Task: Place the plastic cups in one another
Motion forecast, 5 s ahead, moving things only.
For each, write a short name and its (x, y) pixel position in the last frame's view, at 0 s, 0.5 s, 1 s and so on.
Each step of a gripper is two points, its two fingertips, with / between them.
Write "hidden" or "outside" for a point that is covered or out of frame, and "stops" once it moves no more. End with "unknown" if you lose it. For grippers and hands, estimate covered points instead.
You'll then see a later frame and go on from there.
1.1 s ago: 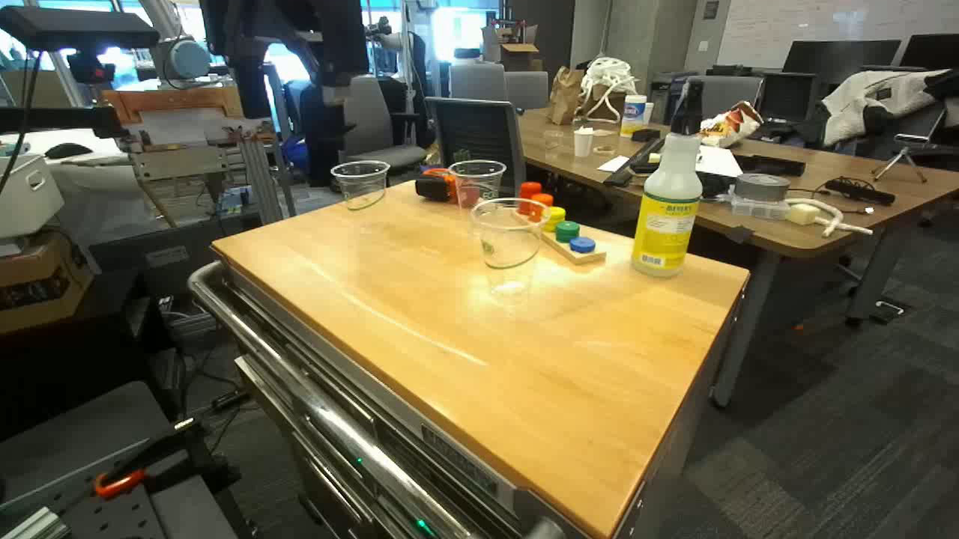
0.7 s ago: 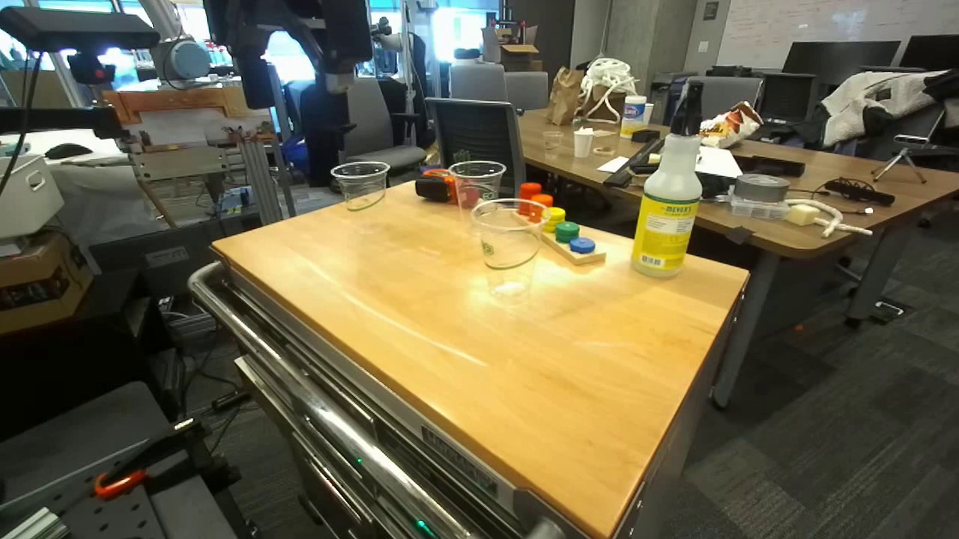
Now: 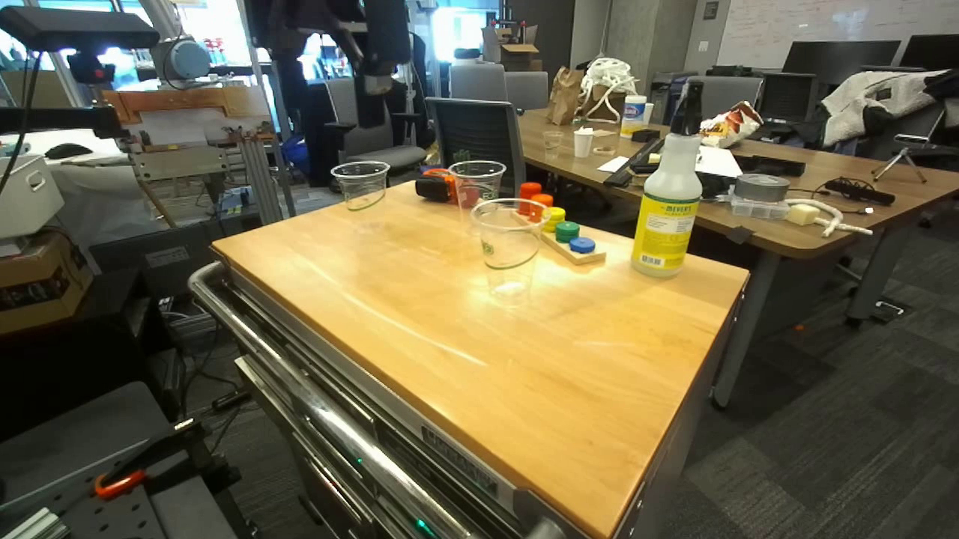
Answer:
clear plastic cup: (509, 249) (509, 249) (509, 249) (509, 249) (509, 249) (506, 250) (500, 194) (493, 131) (485, 119) (480, 159) (474, 188)
gripper: (372, 128)/(302, 112) (490, 154)/(422, 140) (544, 215)/(480, 197) (570, 233)/(506, 214) (554, 257)/(514, 241) (532, 256)/(526, 253) (516, 221)/(514, 220) (515, 117)/(513, 117) (507, 115)/(505, 115) (500, 154)/(497, 154) (497, 168)/(482, 162)

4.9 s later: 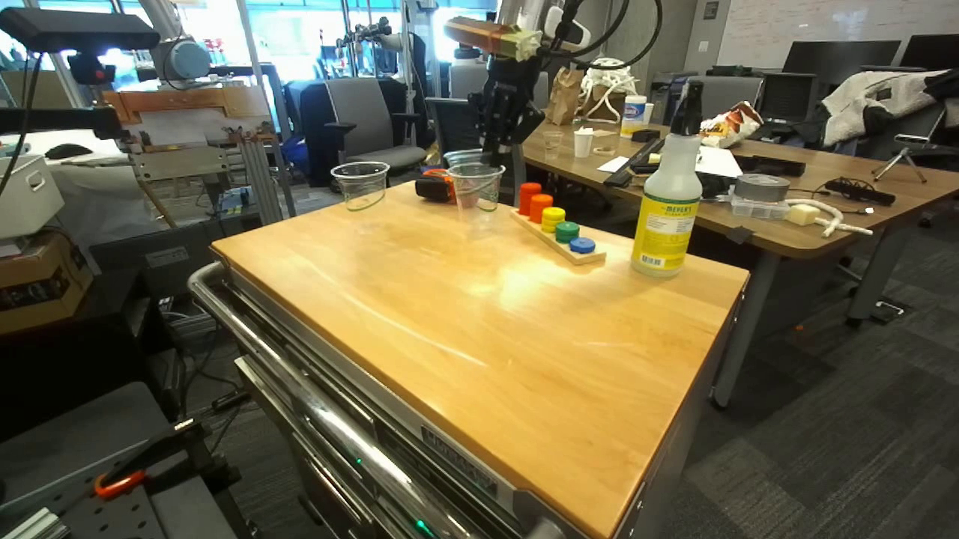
clear plastic cup: (474, 187) (476, 190) (479, 194) (479, 195) (481, 194) (456, 162) (422, 120) (374, 91) (351, 119) (357, 150) (366, 190)
clear plastic cup: (477, 199) (478, 199) (479, 199) (479, 199) (481, 198) (456, 167) (423, 125) (375, 96) (353, 123) (358, 154) (366, 195)
gripper: (495, 169)/(487, 166) (511, 150)/(477, 139) (521, 156)/(477, 144) (517, 187)/(477, 173) (508, 198)/(492, 192) (503, 193)/(500, 191) (471, 132)/(467, 131) (395, 77)/(391, 77) (374, 110)/(370, 109) (382, 139)/(378, 138) (394, 155)/(375, 149)

